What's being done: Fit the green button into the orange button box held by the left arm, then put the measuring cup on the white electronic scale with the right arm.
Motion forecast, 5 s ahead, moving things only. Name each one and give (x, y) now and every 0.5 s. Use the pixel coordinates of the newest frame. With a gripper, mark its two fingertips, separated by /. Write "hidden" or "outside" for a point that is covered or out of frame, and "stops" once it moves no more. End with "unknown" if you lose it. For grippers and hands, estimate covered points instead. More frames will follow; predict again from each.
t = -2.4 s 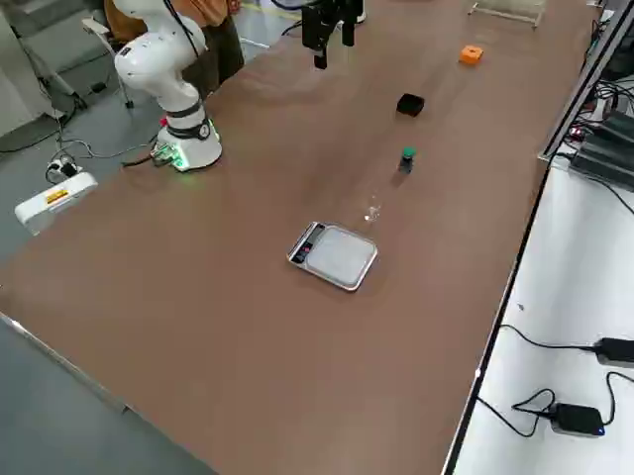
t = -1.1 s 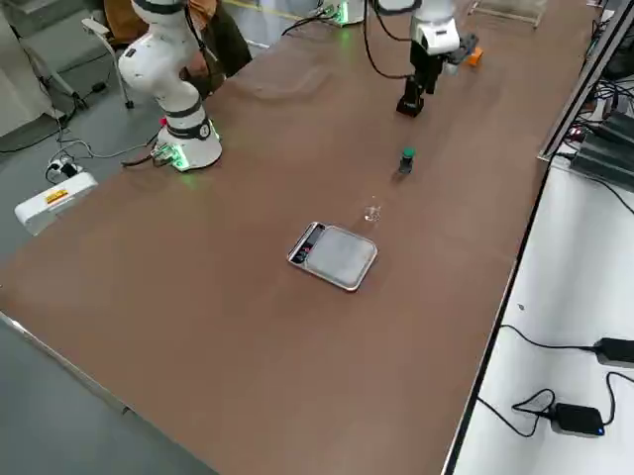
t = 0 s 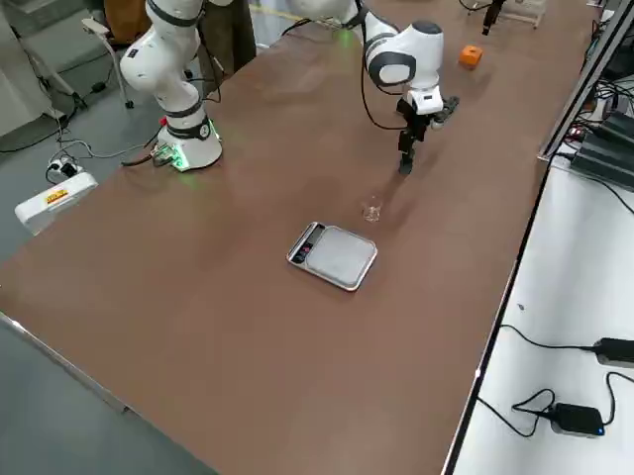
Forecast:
green push button: (406, 160) (406, 160) (412, 145) (419, 129) (425, 114) (421, 101) (417, 89) (415, 90) (413, 92) stops
orange button box: (471, 55) (471, 55) (471, 55) (471, 55) (471, 55) (471, 55) (471, 55) (471, 55) (471, 55) (480, 46) (492, 34)
robot's left gripper: (484, 33)/(490, 24) (480, 39)/(486, 29) (477, 46)/(483, 37) (471, 53)/(477, 44) (469, 54)/(475, 44) (468, 54)/(474, 45) (466, 56)/(473, 47) (466, 59)/(472, 50) (467, 59)/(472, 51) (474, 54)/(480, 46) (489, 38)/(495, 29)
robot's right gripper: (406, 156)/(419, 139) (404, 161)/(415, 146) (405, 160)/(412, 152) (406, 160)/(411, 154) (423, 115)/(429, 109) (417, 76)/(422, 70) (417, 87)/(421, 82) (412, 87)/(417, 82) (412, 89)/(416, 84) (411, 92)/(416, 87) (409, 95)/(414, 91)

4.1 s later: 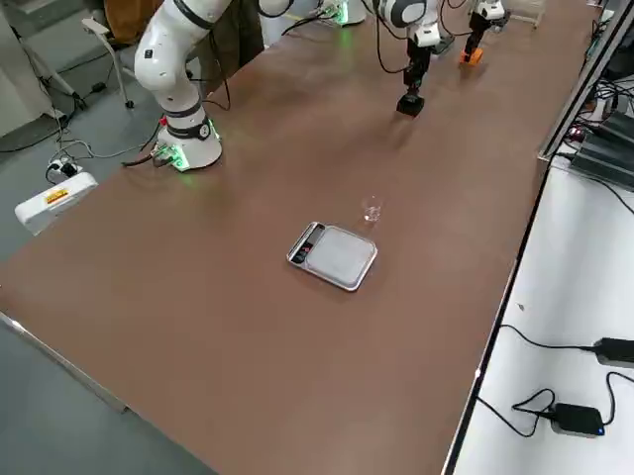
orange button box: (471, 55) (482, 44) (494, 32) (494, 31) (493, 31) (494, 28) (495, 25) (483, 32) (464, 46) (437, 66) (426, 76)
robot's left gripper: (467, 59)/(473, 51) (478, 50)/(484, 42) (491, 36)/(496, 28) (487, 38)/(492, 29) (488, 37)/(493, 29) (490, 35)/(494, 26) (493, 30)/(495, 21) (482, 34)/(486, 25) (458, 51)/(464, 42) (432, 71)/(439, 62) (411, 83)/(421, 73)
robot's right gripper: (412, 90)/(417, 85) (410, 93)/(415, 88) (409, 96)/(414, 91) (410, 95)/(415, 91) (408, 97)/(415, 92) (407, 98)/(417, 88) (411, 95)/(425, 84) (423, 90)/(440, 77) (416, 70)/(434, 57) (377, 54)/(401, 34) (328, 60)/(353, 37)

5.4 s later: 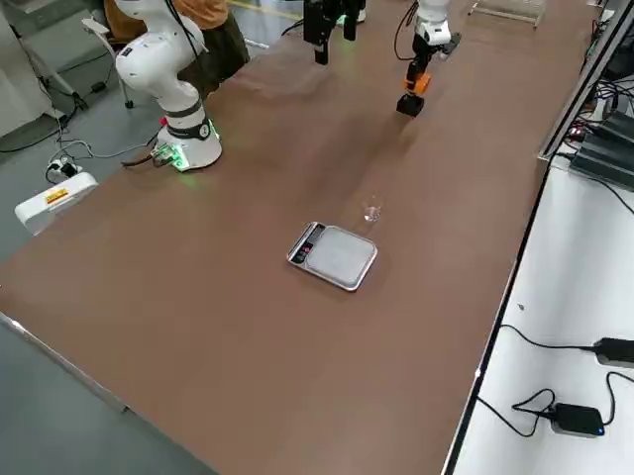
robot's right gripper: (323, 63)/(348, 41) (337, 51)/(359, 32) (344, 55)/(365, 35) (347, 61)/(369, 40) (355, 67)/(377, 46) (380, 114)/(397, 93) (381, 164)/(396, 143) (376, 194)/(391, 175) (376, 199)/(391, 180) (373, 203)/(385, 188) (374, 200)/(384, 188)

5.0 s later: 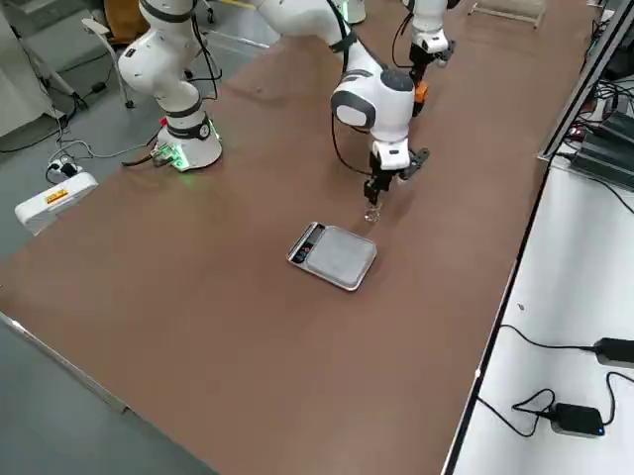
clear measuring cup: (371, 210) (371, 210) (371, 210) (371, 210) (372, 211) (372, 212) (373, 211) (374, 211) (375, 205) (372, 202) (358, 218)
robot's right gripper: (374, 200)/(384, 188) (375, 201)/(384, 191) (376, 202)/(383, 194) (376, 205)/(382, 198) (376, 205)/(381, 200) (377, 204)/(379, 201) (378, 203)/(379, 201) (379, 202)/(380, 201) (378, 197)/(379, 195) (378, 190)/(380, 188) (362, 208)/(364, 206)

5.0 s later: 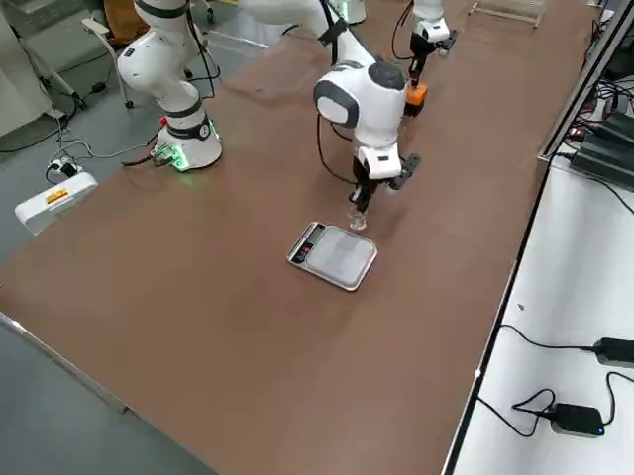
clear measuring cup: (358, 218) (351, 236) (346, 248) (346, 252) (345, 252) stops
robot's right gripper: (362, 208)/(364, 206) (350, 231)/(351, 229) (350, 235)/(351, 234) (349, 239)/(349, 237) (348, 239)/(350, 236) (346, 242)/(351, 233) (343, 243)/(351, 229) (341, 237)/(350, 222) (345, 228)/(354, 212) (353, 174)/(367, 152) (358, 126)/(373, 102)

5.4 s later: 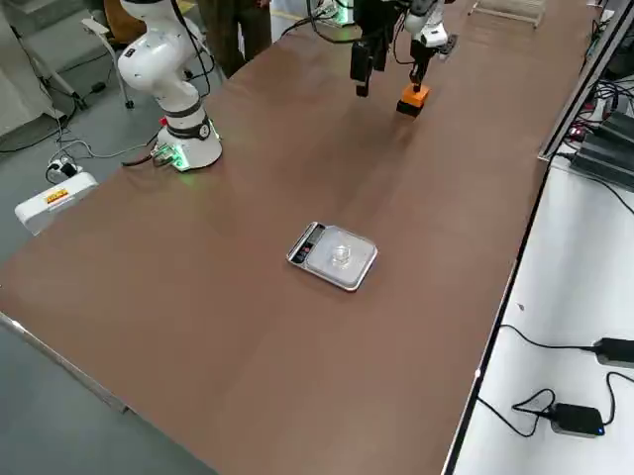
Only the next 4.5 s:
robot's left gripper: (417, 90)/(417, 89) (417, 89)/(417, 89) (418, 89)/(418, 89) (418, 89)/(418, 88) (419, 88)/(419, 88) (437, 67)/(437, 66) (472, 22)/(474, 11) outside outside outside
robot's right gripper: (363, 94)/(378, 71) (364, 77)/(380, 54) (360, 70)/(378, 48) (358, 67)/(376, 45) (357, 67)/(376, 45) (357, 66)/(376, 44) (357, 65)/(376, 43) (355, 60)/(374, 38) stops

